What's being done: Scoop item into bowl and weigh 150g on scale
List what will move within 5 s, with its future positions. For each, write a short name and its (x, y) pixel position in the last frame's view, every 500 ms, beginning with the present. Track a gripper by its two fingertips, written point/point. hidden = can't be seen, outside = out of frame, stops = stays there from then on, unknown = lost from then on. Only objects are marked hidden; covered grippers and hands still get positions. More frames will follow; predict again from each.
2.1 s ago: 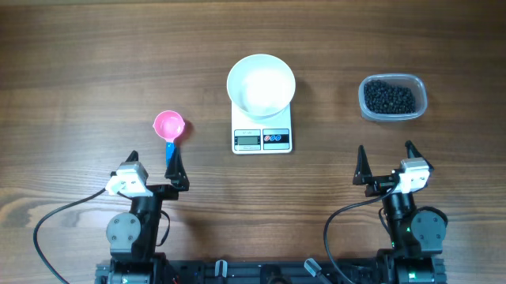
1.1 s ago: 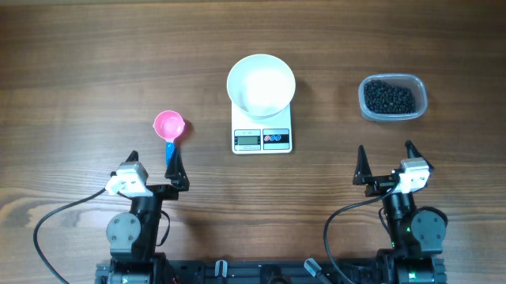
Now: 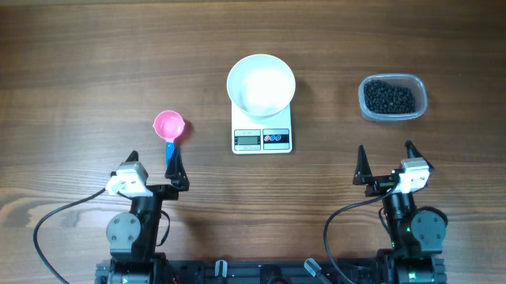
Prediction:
robot's left gripper: (137, 152)/(176, 150) (137, 152)/(176, 150) (137, 152)/(176, 150) (137, 152)/(176, 150) (137, 152)/(176, 150) (137, 152)/(176, 150) (138, 152)/(177, 150) (148, 140)/(187, 150) (144, 164)/(181, 162) (149, 160)/(181, 154) (145, 172)/(175, 147)

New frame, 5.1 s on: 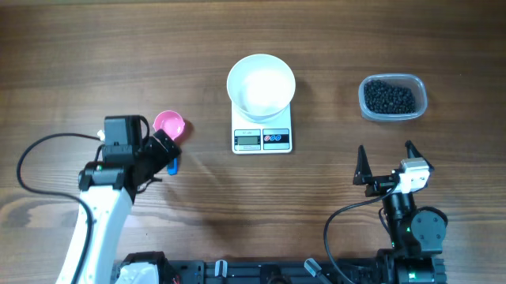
pink scoop with blue handle: (170, 136) (170, 136) (170, 136) (170, 136) (170, 136) (171, 137) (167, 124) (162, 110) (163, 127) (167, 143) (183, 136)
robot's left gripper: (142, 170)/(172, 145) (149, 170)/(177, 151) (152, 156)/(176, 145) (163, 149)/(181, 142) (171, 149)/(180, 145) (175, 149)/(179, 147) (178, 136)/(178, 136) (177, 115)/(177, 115) (184, 147)/(184, 147) (186, 152)/(186, 152) (204, 150)/(204, 150)
robot's right gripper: (362, 146)/(406, 142) (362, 146)/(406, 142) (362, 146)/(406, 142) (362, 146)/(406, 142) (362, 146)/(406, 142) (362, 146)/(406, 142) (362, 146)/(406, 142) (362, 146)/(406, 142) (362, 146)/(406, 142) (350, 151)/(371, 145) (374, 156)/(385, 145)

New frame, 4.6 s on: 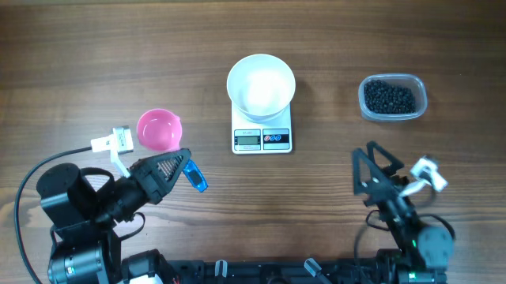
pink scoop with blue handle: (168, 144) (187, 134) (240, 96) (277, 84) (303, 90) (310, 95) (311, 98) (310, 97) stops
robot's left gripper: (188, 152)/(188, 152) (206, 144)/(206, 144) (252, 94)/(252, 94) (308, 88)/(308, 88) (328, 98)/(328, 97) (336, 106)/(336, 106) (333, 102)/(333, 102) stops
robot's right gripper: (358, 152)/(370, 142) (376, 153)/(390, 147) (355, 127)/(356, 133) (347, 138)/(341, 140) (346, 140)/(341, 140) (347, 138)/(342, 138) (353, 125)/(347, 130) (352, 113)/(346, 123) (347, 120)/(342, 128) stops

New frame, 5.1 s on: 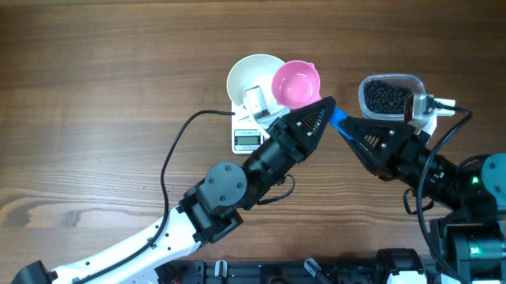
pink scoop with blue handle: (308, 95) (308, 95) (309, 96) (310, 97) (311, 95) (323, 90) (344, 98) (368, 117) (382, 105) (396, 92) (406, 83)
robot's left gripper: (332, 100)/(332, 100) (332, 101)/(332, 100) (333, 102)/(333, 102) (333, 102)/(333, 102) (332, 104)/(334, 100) (327, 115)/(342, 106) (267, 143)/(303, 145) (202, 169)/(240, 168) (196, 172)/(235, 168) (194, 125)/(234, 113) (191, 133)/(233, 131)
robot's right gripper: (346, 121)/(343, 126) (346, 122)/(343, 126) (345, 123)/(342, 127) (345, 124)/(343, 126) (344, 125)/(343, 125) (351, 115)/(351, 115) (363, 116)/(363, 117) (395, 150)/(396, 151) (387, 140)/(389, 141) (410, 114)/(412, 115) (412, 111)/(414, 112)

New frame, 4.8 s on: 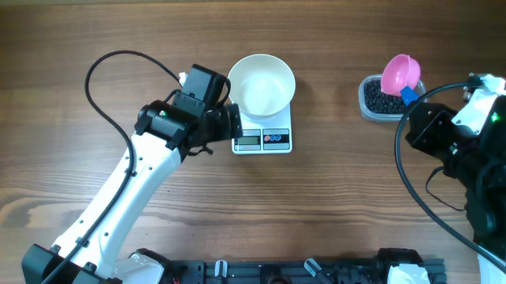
pink scoop with blue handle: (405, 84) (407, 80) (410, 79) (413, 78) (416, 77) (417, 77) (418, 74) stops
robot's left gripper: (193, 129)/(235, 124) (205, 137)/(245, 141) (198, 153)/(238, 158) (213, 141)/(252, 151) (217, 137)/(256, 145) (232, 132)/(269, 143) (227, 135)/(264, 144) (233, 133)/(269, 139) (232, 134)/(268, 139) stops
robot's right gripper: (413, 106)/(415, 107) (415, 105)/(416, 105) (427, 87)/(429, 88) (422, 84)/(424, 84) (421, 91)/(423, 92) (421, 91)/(423, 92) (421, 90)/(423, 91) (422, 86)/(424, 87) stops

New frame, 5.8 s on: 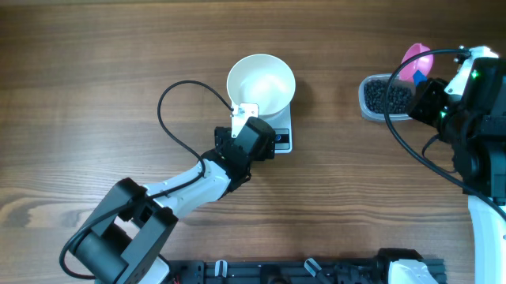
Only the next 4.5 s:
pink scoop with blue handle: (419, 72) (419, 72) (419, 72) (419, 72) (419, 72) (418, 73) (416, 77) (416, 79) stops
robot's left gripper: (232, 130)/(268, 133) (233, 132)/(268, 135) (232, 133)/(268, 136) (231, 134)/(267, 137) (233, 136)/(268, 139) (234, 130)/(270, 134) (210, 132)/(251, 131) (120, 154)/(157, 132) (117, 161)/(153, 137) (117, 162)/(153, 137)
robot's right gripper: (422, 86)/(424, 87) (422, 86)/(424, 87) (422, 86)/(424, 87) (422, 86)/(424, 87) (422, 87)/(424, 87) (422, 87)/(424, 88) (421, 91)/(423, 92) (420, 92)/(422, 93) (420, 93)/(422, 93) (418, 99)/(421, 100)

